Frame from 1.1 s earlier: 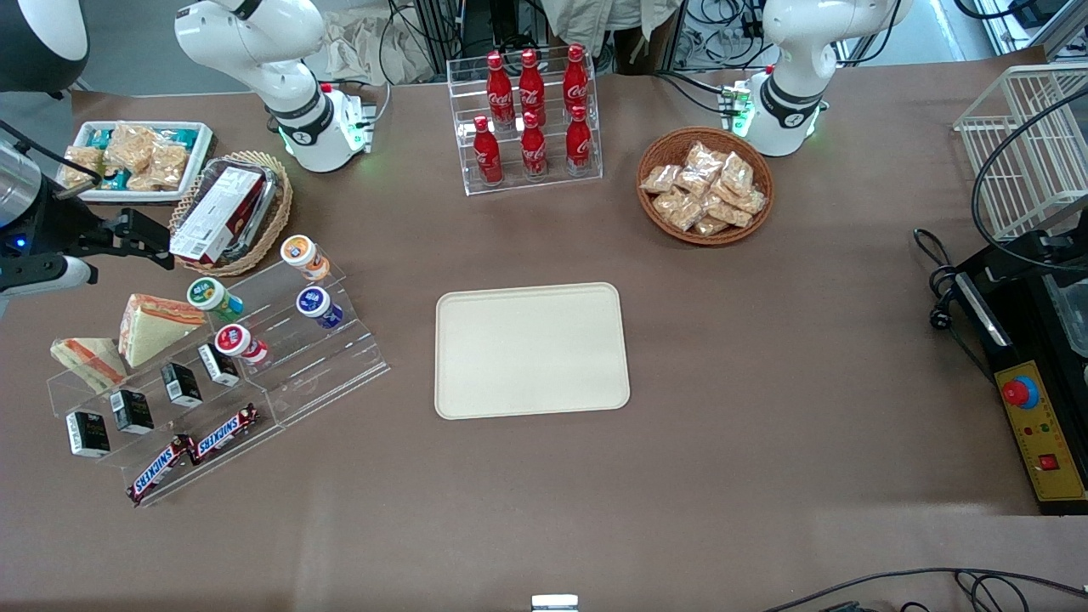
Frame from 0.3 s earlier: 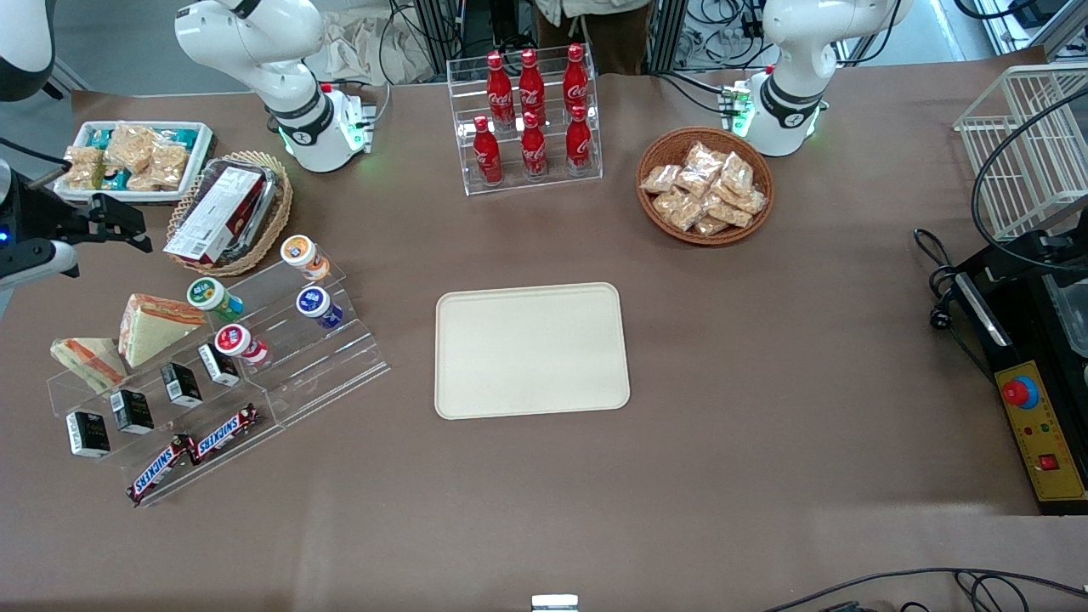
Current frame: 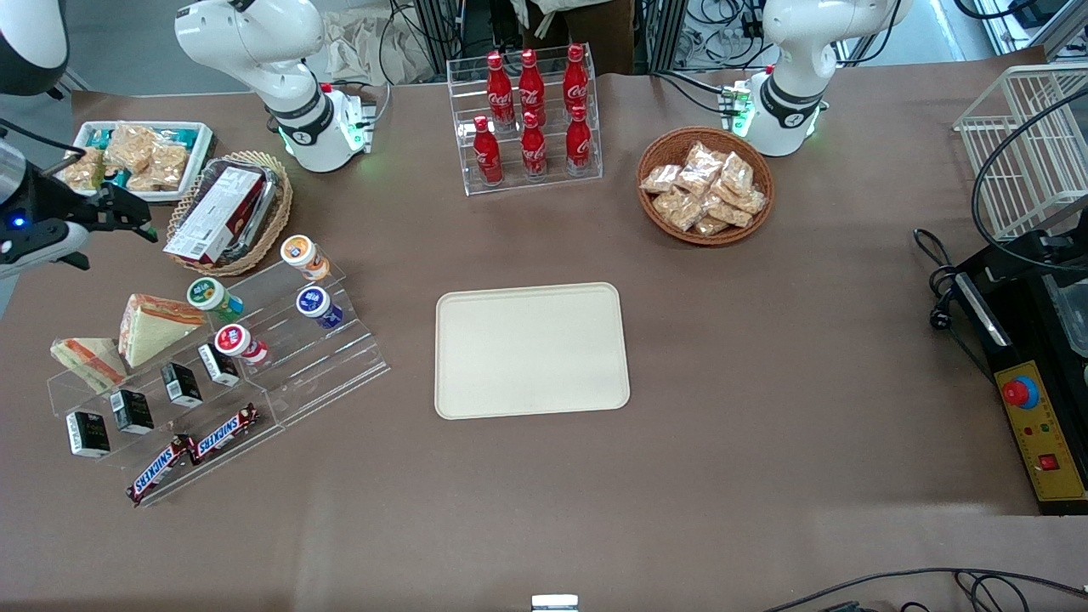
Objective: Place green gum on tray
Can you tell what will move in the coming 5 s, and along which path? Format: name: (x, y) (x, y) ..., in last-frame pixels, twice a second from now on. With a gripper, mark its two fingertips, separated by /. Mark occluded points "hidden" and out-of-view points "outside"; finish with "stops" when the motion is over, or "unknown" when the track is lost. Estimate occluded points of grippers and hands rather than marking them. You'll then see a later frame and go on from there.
green gum bottle: (214, 297) (214, 297) (214, 297) (214, 297) (204, 293) (184, 283) (230, 276) (337, 270) (419, 277) (455, 304) (465, 315)
robot gripper: (156, 240)/(153, 221) (195, 253)/(195, 228) (224, 268)/(225, 246) (231, 275)/(237, 254) (220, 274)/(227, 256) (196, 273)/(202, 255) (238, 273)/(246, 254) (344, 276)/(353, 253) (425, 286)/(435, 263) (458, 313)/(470, 296) (466, 323)/(480, 307)

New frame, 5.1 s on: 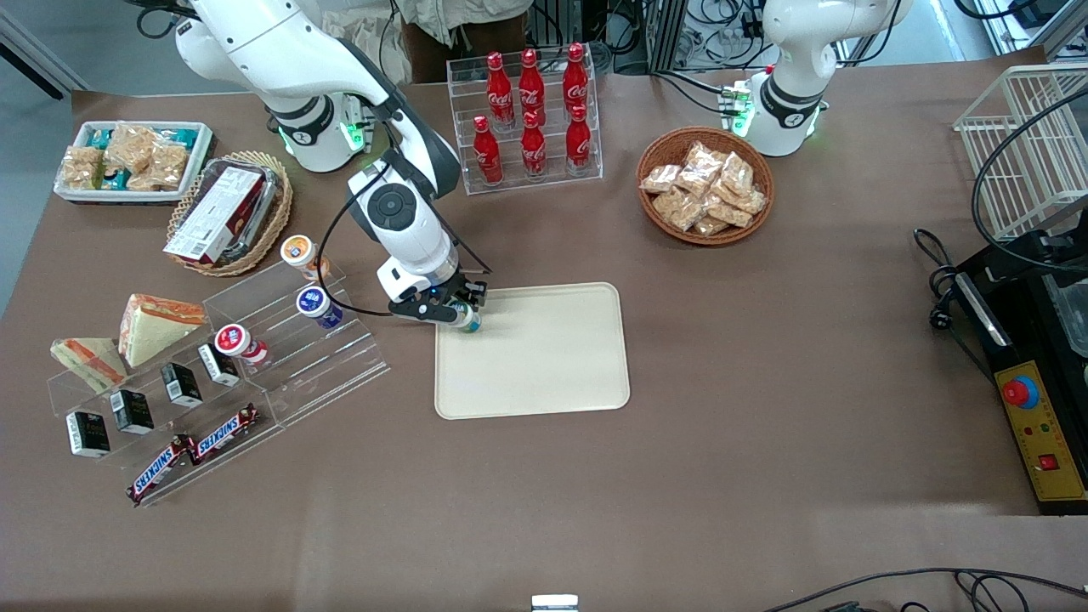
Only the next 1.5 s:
robot gripper: (466, 325)/(481, 308) (469, 326)/(485, 308) (456, 311)/(477, 294) (383, 274)/(398, 255)

